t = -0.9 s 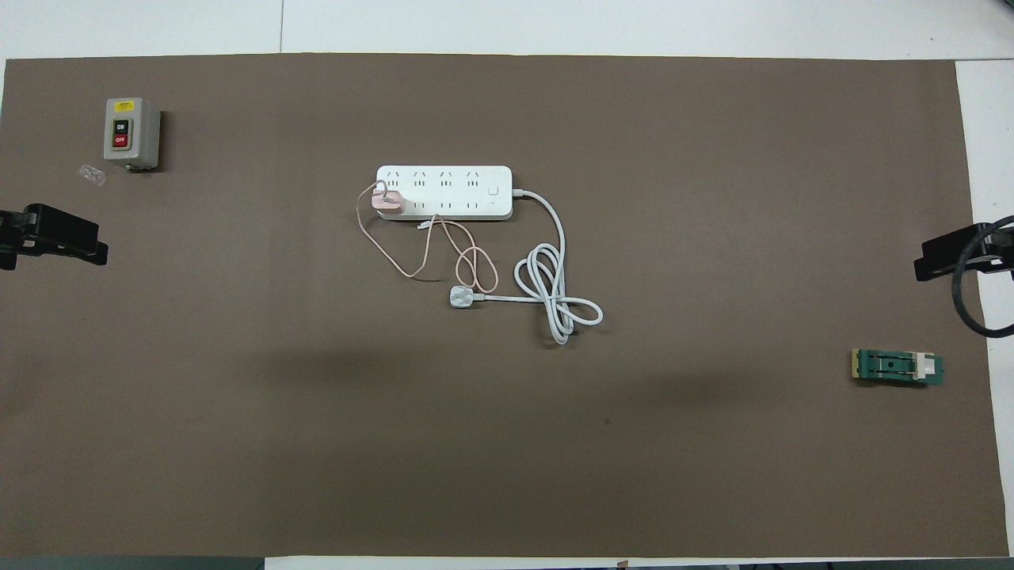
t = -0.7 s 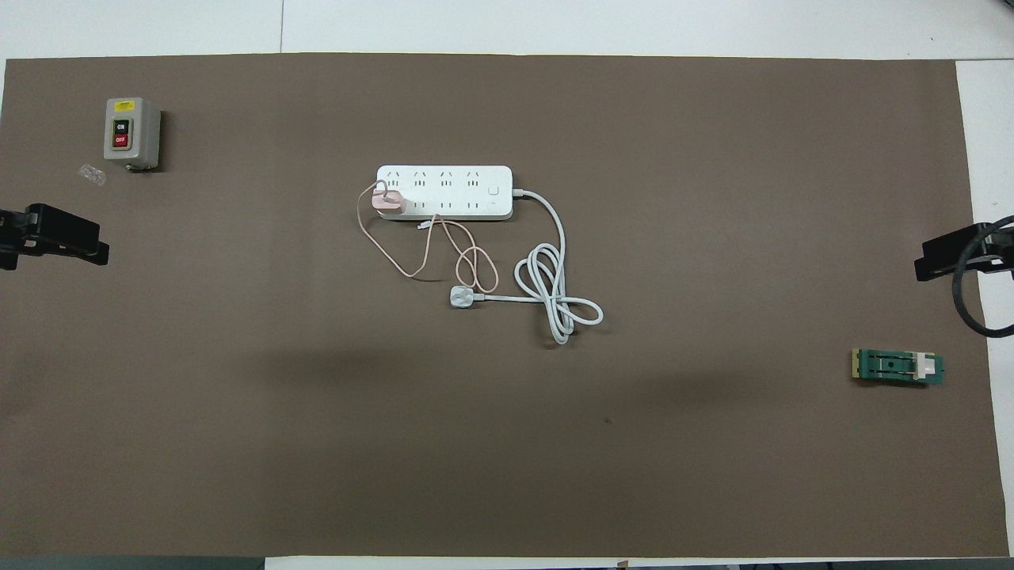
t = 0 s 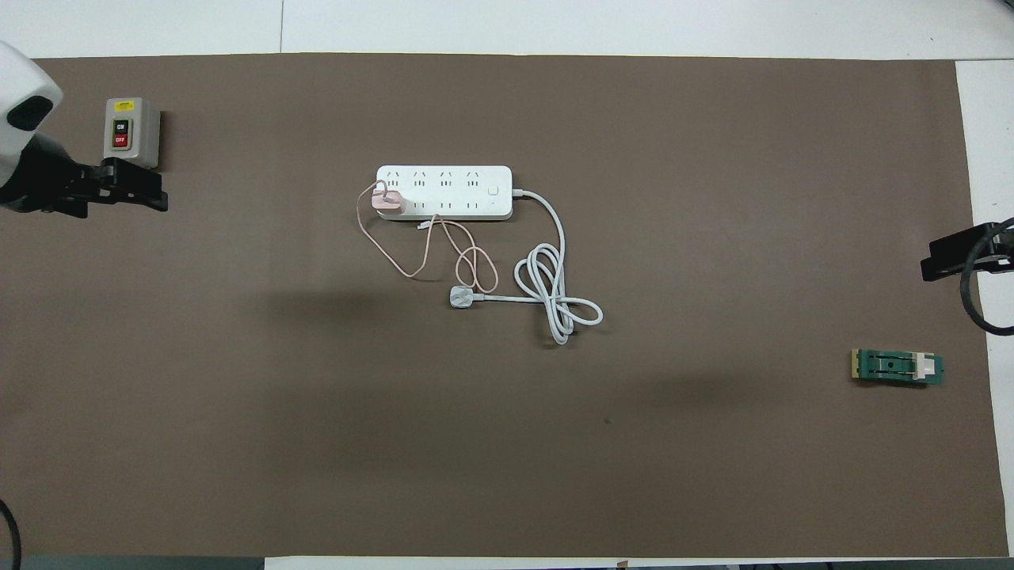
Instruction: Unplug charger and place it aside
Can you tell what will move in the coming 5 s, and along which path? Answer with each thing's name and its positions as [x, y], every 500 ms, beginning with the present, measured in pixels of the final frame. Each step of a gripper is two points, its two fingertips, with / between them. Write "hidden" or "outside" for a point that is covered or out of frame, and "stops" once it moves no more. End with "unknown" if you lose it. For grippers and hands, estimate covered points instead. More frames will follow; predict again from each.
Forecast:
robot's left gripper: [158, 201]/[82, 208] [203, 183]/[133, 199] [218, 187]/[149, 206] [241, 202]/[188, 247] [254, 183]/[234, 249] [340, 181]/[340, 241] [355, 176]/[358, 234] [355, 169]/[362, 227] [386, 178]/[391, 233] [380, 170]/[385, 225] [383, 178]/[387, 226]
robot's right gripper: outside/[931, 270] [980, 275]/[896, 265] [745, 253]/[692, 207] [605, 224]/[584, 162] [525, 218]/[521, 160] [515, 208]/[516, 155] [493, 203]/[496, 150] [478, 213]/[480, 160] stops

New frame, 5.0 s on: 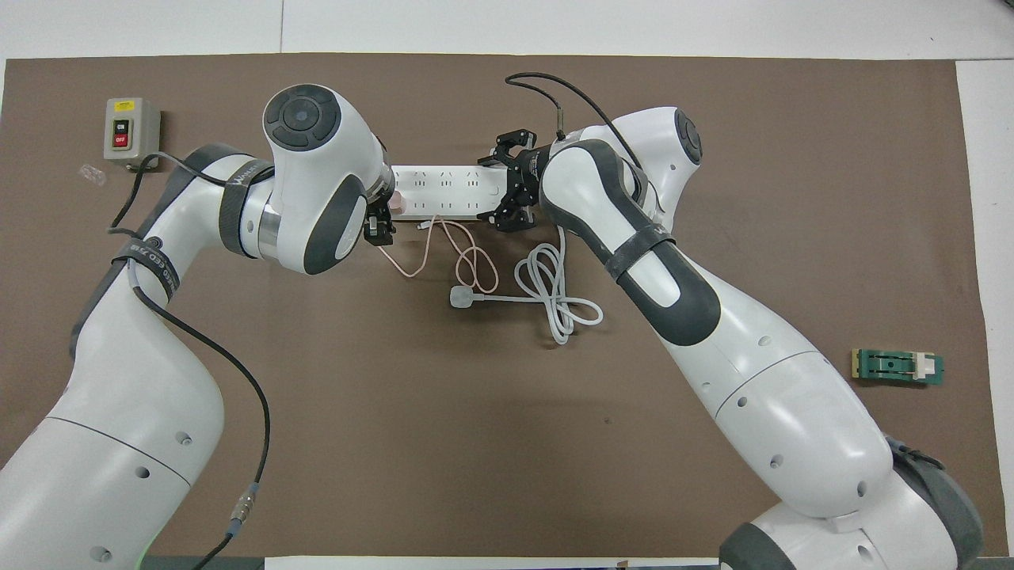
pink charger with cable: [388, 199] [388, 199] [388, 199] [364, 189] [241, 194] [186, 250] [195, 290] [199, 320] stops
robot's left gripper: [384, 179]/[387, 225] [387, 202]/[387, 203] [386, 201]/[386, 202] [366, 189]/[366, 190] [240, 193]/[239, 194] [192, 264]/[191, 265] [180, 280]/[170, 289] [161, 218]/[103, 259] [124, 243]/[46, 268] [67, 267]/outside [84, 272]/outside
robot's right gripper: [481, 214]/[481, 165] [481, 214]/[481, 165] [481, 214]/[481, 165] [481, 214]/[481, 165] [484, 213]/[485, 162] [582, 158]/[579, 91] [745, 191]/[709, 120] [902, 197]/[836, 156] outside/[948, 215] outside/[932, 249] [1007, 258]/[918, 253]

